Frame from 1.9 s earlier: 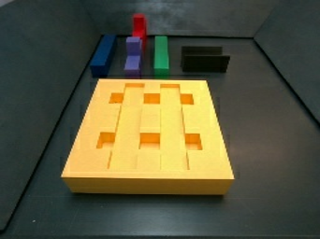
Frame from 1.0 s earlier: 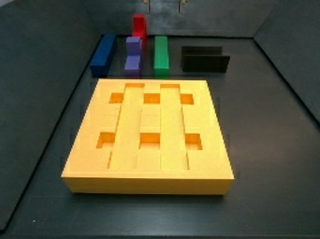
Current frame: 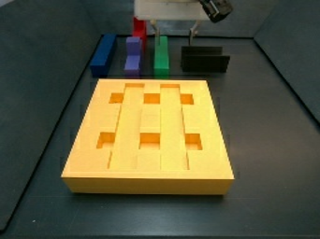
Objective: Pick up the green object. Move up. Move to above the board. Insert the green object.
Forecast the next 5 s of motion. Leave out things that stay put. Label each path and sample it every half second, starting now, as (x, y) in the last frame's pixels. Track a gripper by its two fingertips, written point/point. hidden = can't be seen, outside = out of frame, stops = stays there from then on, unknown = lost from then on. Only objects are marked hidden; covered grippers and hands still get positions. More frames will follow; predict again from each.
robot gripper: (158, 45)/(190, 46) (151, 48)/(182, 49) (147, 52)/(177, 52) (147, 55)/(177, 55) (147, 55)/(177, 55) (150, 56)/(174, 56) (154, 56)/(169, 56) (155, 57)/(170, 57) (156, 51)/(171, 51) (156, 47)/(171, 47) outside

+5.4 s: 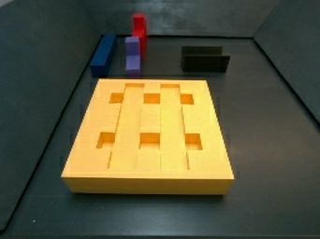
green rectangular block: hidden hidden hidden hidden hidden (144, 48) (133, 91) (145, 101) (155, 101) (146, 107) (136, 112)
robot gripper: outside outside outside outside outside (129, 42)/(165, 43) (120, 83)/(150, 84) (130, 94)/(161, 95) (140, 95)/(170, 96) (132, 100)/(161, 101) (124, 105)/(151, 106)

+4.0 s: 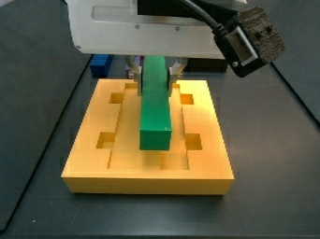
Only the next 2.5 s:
green rectangular block: (155, 101) (146, 107) (136, 112) (127, 118) (124, 121) (126, 124)
robot gripper: (140, 95)/(170, 96) (132, 100)/(161, 101) (124, 105)/(151, 106) (115, 109)/(142, 110) (113, 112)/(140, 113) (115, 116)/(142, 117)

